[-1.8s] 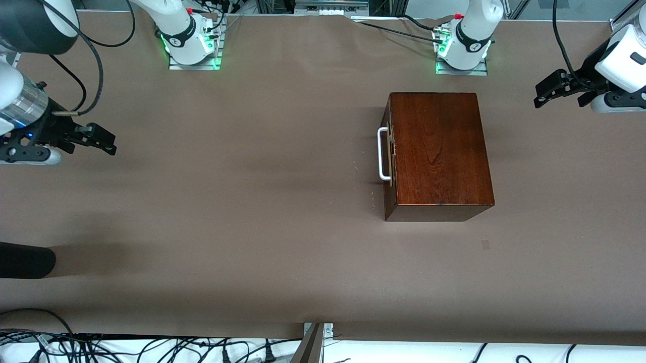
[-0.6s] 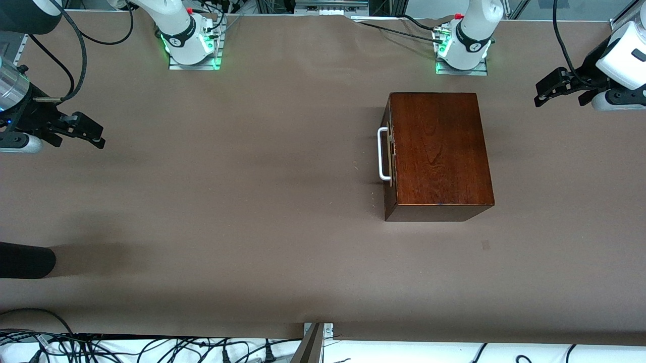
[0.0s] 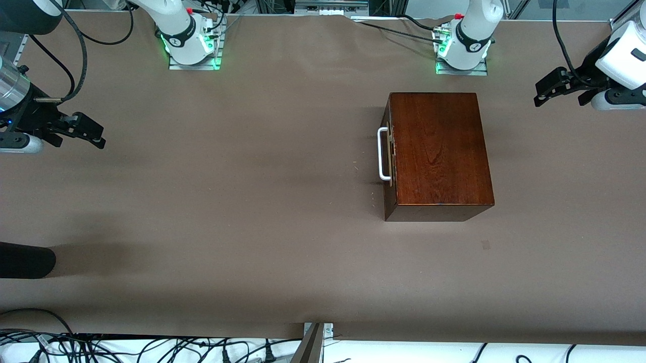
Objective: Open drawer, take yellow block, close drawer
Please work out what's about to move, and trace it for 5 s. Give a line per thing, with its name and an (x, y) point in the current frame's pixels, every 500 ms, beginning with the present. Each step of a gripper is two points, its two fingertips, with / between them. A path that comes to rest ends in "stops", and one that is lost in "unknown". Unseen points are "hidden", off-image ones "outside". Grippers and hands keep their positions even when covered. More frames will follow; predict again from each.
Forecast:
robot's left gripper: (537, 102)/(578, 100) (538, 100)/(580, 99) (538, 100)/(580, 98) (538, 100)/(580, 98) (539, 99)/(580, 98) (539, 99)/(580, 98) (525, 98)/(567, 97) (451, 108)/(490, 106) (390, 127)/(425, 126) (348, 135)/(380, 134) (346, 144)/(376, 143)

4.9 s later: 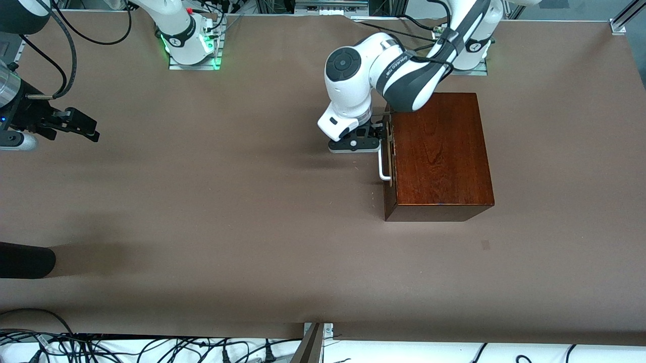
wooden drawer with white handle: (432, 154) (432, 154) (432, 154) (432, 154) (431, 154) (419, 154) (407, 154) (397, 154) (391, 154) (386, 154) (386, 154)
robot's left gripper: (346, 143)/(375, 142) (354, 153)/(383, 151) (355, 156)/(384, 154) (354, 158)/(382, 156) (352, 158)/(380, 155) (337, 157)/(365, 154) (326, 156)/(353, 153) (318, 156)/(346, 153) (307, 153)/(335, 150) (309, 148)/(338, 144) (326, 128)/(358, 123)

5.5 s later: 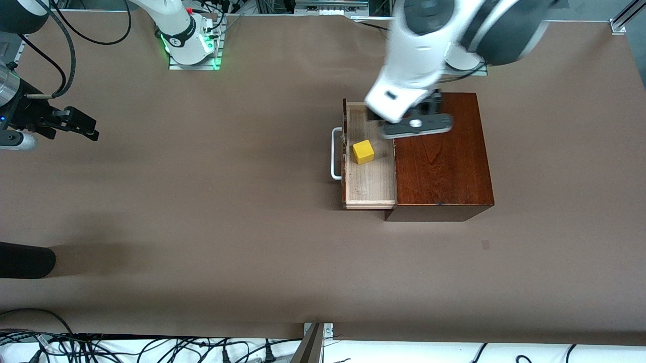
robot's left gripper: (378, 122)/(416, 118) (467, 109)/(510, 107) (521, 111)/(563, 110) (513, 112)/(554, 112) (511, 122)/(551, 122) (513, 130)/(553, 131) (508, 137)/(548, 138) stops
robot's right gripper: (56, 135)/(95, 137) (56, 135)/(95, 137) (56, 135)/(95, 137) (56, 135)/(95, 137) (56, 135)/(95, 137) (56, 135)/(95, 137) (78, 132)/(118, 132) (159, 115)/(195, 125) (245, 115)/(266, 138) (298, 122)/(307, 151) (340, 134)/(343, 163)

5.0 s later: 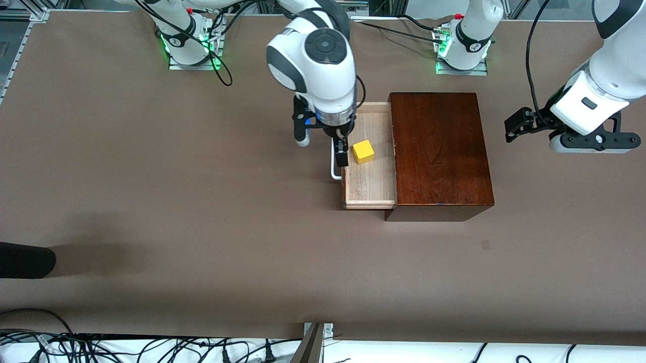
yellow block: (363, 151) (363, 151) (363, 151) (363, 150) (362, 147) (361, 145) (352, 131) (336, 112) (265, 112) (185, 119) (133, 126)
robot's left gripper: (508, 138)/(549, 138) (508, 138)/(549, 138) (508, 138)/(549, 138) (508, 138)/(549, 138) (508, 138)/(549, 138) (508, 138)/(549, 138) (508, 138)/(549, 138) (508, 138)/(549, 138) (508, 138)/(549, 138) (506, 137)/(547, 138) (477, 128)/(518, 133)
robot's right gripper: (342, 134)/(344, 163) (362, 131)/(364, 158) (364, 131)/(364, 158) (363, 131)/(363, 157) (362, 130)/(365, 156) (362, 136)/(364, 151) (357, 133)/(359, 149) (338, 102)/(339, 120) (292, 89)/(301, 107) (179, 108)/(194, 125) (97, 111)/(116, 122)

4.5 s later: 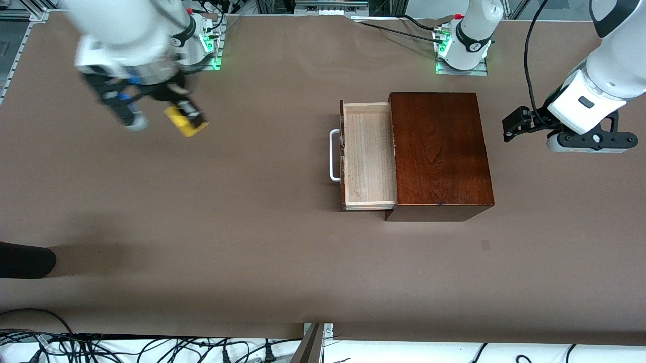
yellow block: (186, 119) (134, 126) (110, 138) (140, 158) (163, 172) (168, 177) (174, 178) stops
robot's left gripper: (506, 137)/(547, 138) (478, 128)/(519, 133) (467, 124)/(509, 131) (453, 120)/(494, 126) (428, 120)/(467, 122) (396, 117)/(433, 112) (329, 126)/(359, 113) (303, 140)/(325, 120) (303, 142)/(309, 135) (319, 154)/(319, 153) (325, 159)/(325, 159)
robot's right gripper: (181, 108)/(196, 125) (97, 111)/(117, 122) (100, 131)/(120, 134) (136, 154)/(154, 156) (156, 173)/(172, 174) (160, 176)/(175, 176) (161, 176)/(182, 176) (155, 181)/(182, 181) (122, 185)/(155, 185) (82, 172)/(120, 174) (51, 138)/(93, 140)

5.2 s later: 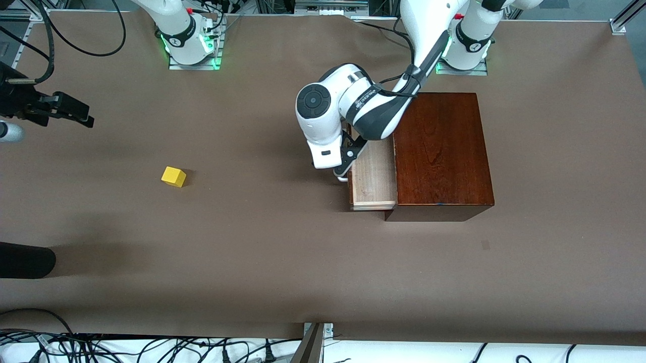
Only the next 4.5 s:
wooden drawer with white handle: (392, 155) (419, 154) (431, 154) stops
robot's left gripper: (331, 159)/(331, 158) (358, 159)/(358, 159) (374, 165)/(374, 164) (367, 162)/(375, 153) (399, 155)/(428, 135) (462, 130)/(499, 121) (520, 115)/(561, 113) stops
robot's right gripper: (49, 123)/(91, 124) (76, 120)/(113, 120) (74, 115)/(111, 116) (74, 117)/(110, 117) (73, 117)/(110, 117) (70, 117)/(107, 117) (53, 118)/(92, 117) stops

